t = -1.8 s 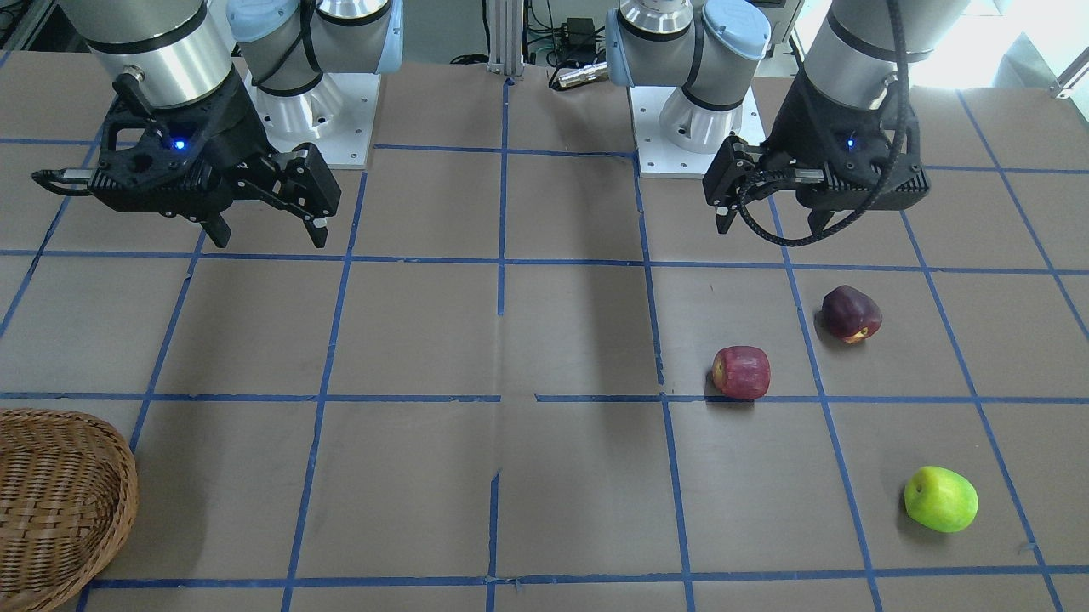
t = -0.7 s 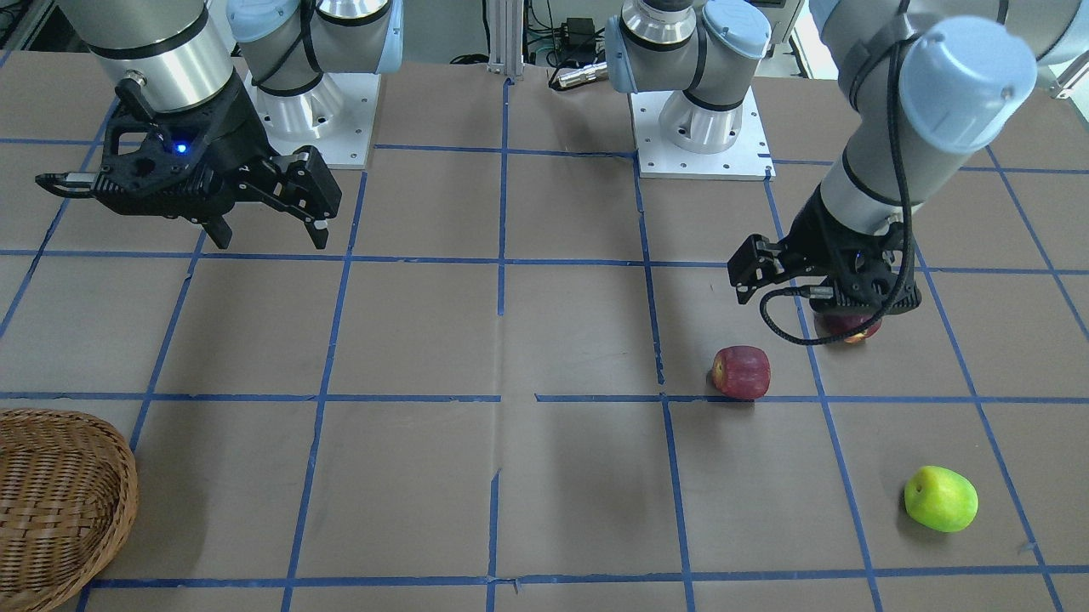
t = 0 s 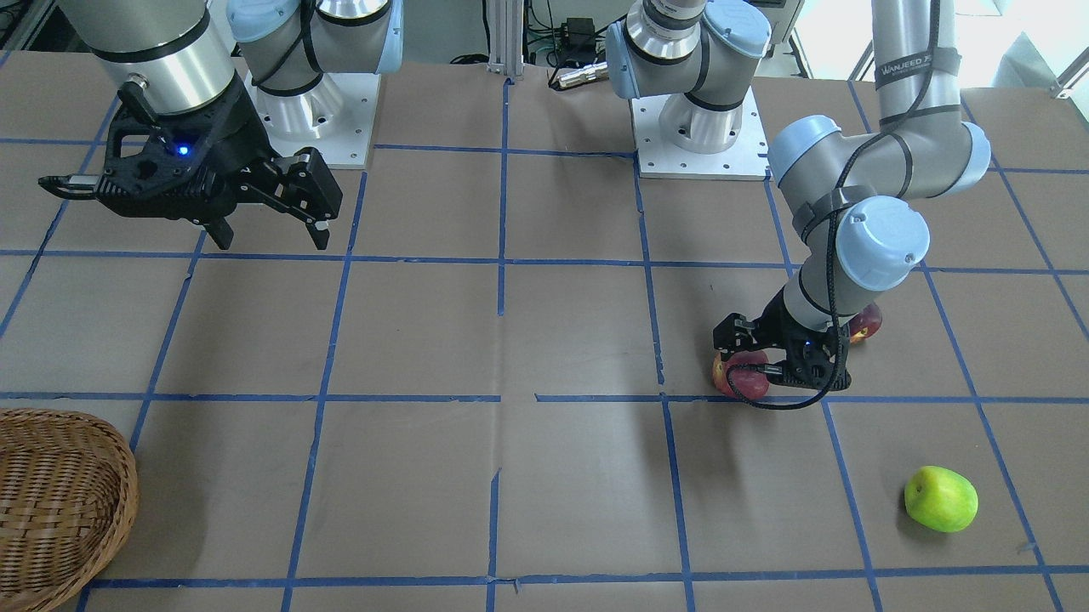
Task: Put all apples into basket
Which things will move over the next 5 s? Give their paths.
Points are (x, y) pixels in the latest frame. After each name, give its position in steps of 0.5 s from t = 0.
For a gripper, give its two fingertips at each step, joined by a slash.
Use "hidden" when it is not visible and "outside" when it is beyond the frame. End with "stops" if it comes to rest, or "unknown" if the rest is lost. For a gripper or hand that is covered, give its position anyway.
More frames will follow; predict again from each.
red apple: (740, 372) (742, 374) (676, 361) (600, 347) (507, 353) (478, 360) (471, 366) (470, 367) (470, 367) (469, 369) (463, 376)
robot's left gripper: (783, 362)/(724, 356) (768, 369)/(711, 363) (755, 372)/(713, 369) (633, 349)/(590, 347) (512, 347)/(468, 345) (504, 374)/(453, 370) (585, 398)/(522, 396) (783, 388)/(716, 390) (899, 349)/(836, 353) (881, 316)/(827, 320) (878, 311)/(827, 312)
robot's right gripper: (322, 244)/(234, 244) (322, 244)/(235, 243) (322, 242)/(235, 242) (322, 240)/(235, 240) (323, 238)/(236, 238) (325, 237)/(238, 237) (329, 239)/(243, 239) (408, 275)/(328, 275) (475, 321)/(405, 321) (494, 356)/(432, 357) (498, 363)/(439, 365)

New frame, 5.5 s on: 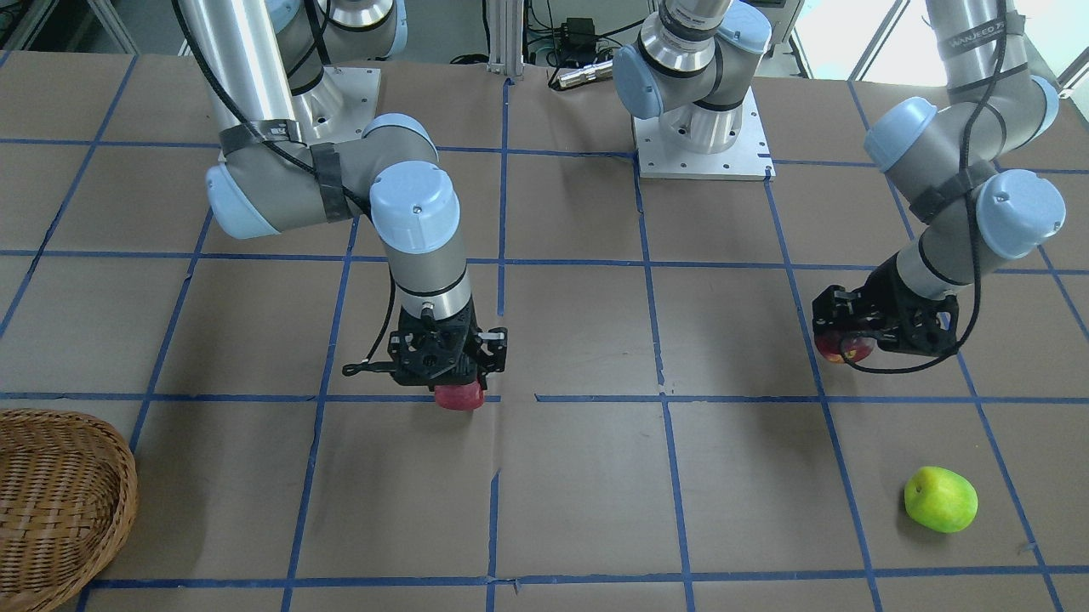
red apple: (458, 384) (275, 426) (155, 438) (44, 445) (30, 455) (28, 467) (27, 478) stops
dark purple apple: (846, 337) (691, 371) (585, 383) (485, 392) (459, 397) (443, 402) (427, 407) (424, 414) (424, 423) (318, 442) (181, 464)
green apple: (939, 498) (939, 498) (939, 498) (939, 498) (939, 498) (939, 498) (939, 498) (939, 498) (939, 498) (925, 505) (907, 513)
robot's left gripper: (857, 333)/(812, 328) (714, 373)/(663, 357) (568, 382)/(518, 377) (500, 382)/(452, 382) (528, 380)/(465, 385) (741, 396)/(678, 408) (984, 399)/(915, 399) (1050, 445)/(979, 439) (1022, 487)/(955, 473) (983, 511)/(918, 486) (970, 515)/(918, 494)
robot's right gripper: (479, 383)/(434, 384) (316, 429)/(262, 424) (81, 433)/(25, 429) (39, 449)/outside (35, 457)/outside (178, 436)/(94, 441) (399, 407)/(327, 404) (453, 405)/(390, 404) (455, 408)/(398, 409) (379, 450)/(320, 448) (137, 474)/(62, 471)

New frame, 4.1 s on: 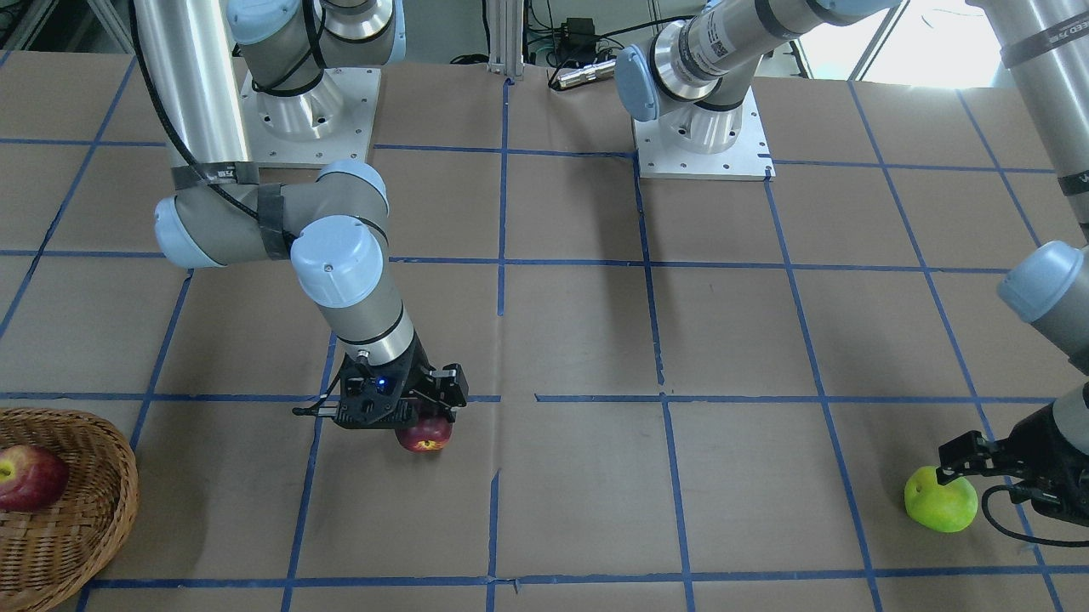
dark purple apple: (424, 425) (286, 447) (149, 469) (41, 487) (85, 481) stops
green apple: (939, 498) (921, 506) (903, 515) (846, 518) (593, 496) (544, 472) (495, 448) (484, 443) (484, 444) (485, 445) (411, 470)
robot's left gripper: (1011, 494)/(943, 477) (974, 514)/(911, 489) (977, 517)/(925, 498) (887, 533)/(828, 517) (631, 504)/(574, 490) (514, 448)/(462, 437) (523, 440)/(458, 427) (676, 438)/(601, 425) (834, 318)/(742, 307) (784, 273)/(697, 265) (807, 276)/(723, 272)
robot's right gripper: (451, 414)/(396, 415) (327, 462)/(266, 458) (106, 475)/(30, 474) (63, 476)/outside (71, 444)/outside (245, 397)/(170, 416) (361, 394)/(288, 404) (422, 410)/(352, 420) (498, 427)/(432, 433) (513, 425)/(453, 432) (494, 443)/(443, 449)

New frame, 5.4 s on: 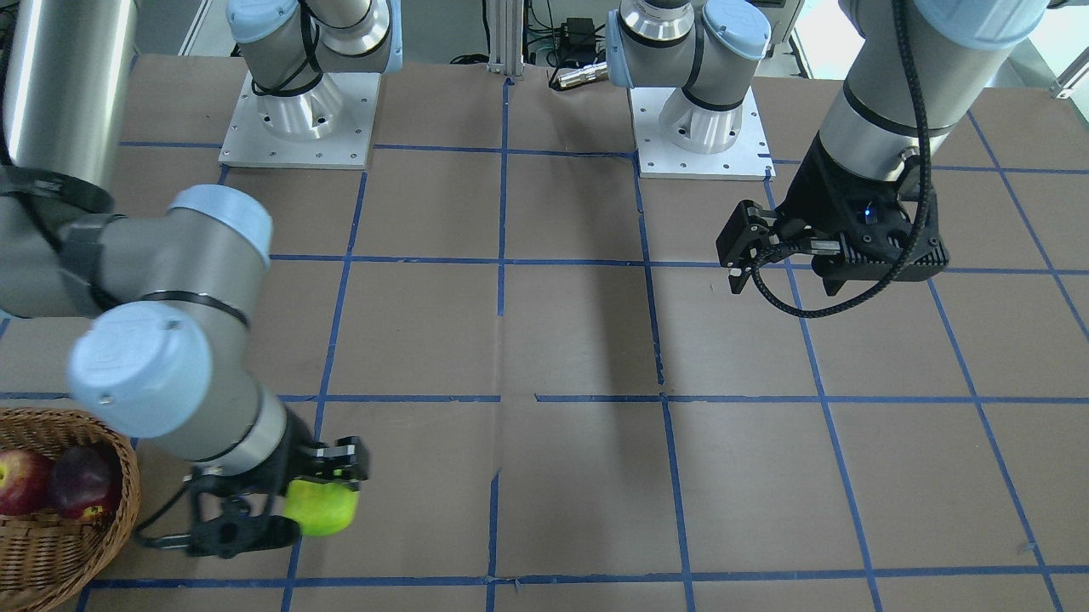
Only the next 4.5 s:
green apple: (320, 501) (156, 522) hidden hidden hidden hidden hidden hidden hidden hidden
robot's left gripper: (822, 289)/(736, 287) (811, 292)/(727, 289) (803, 294)/(720, 291) (798, 301)/(715, 298) (798, 303)/(716, 299) (806, 307)/(723, 304) stops
robot's right gripper: (360, 478)/(302, 486) (100, 503)/(31, 531) outside outside outside (100, 400)/(5, 418) (277, 329)/(191, 321) (291, 247)/(203, 239) (302, 226)/(215, 223) (288, 233)/(197, 233)

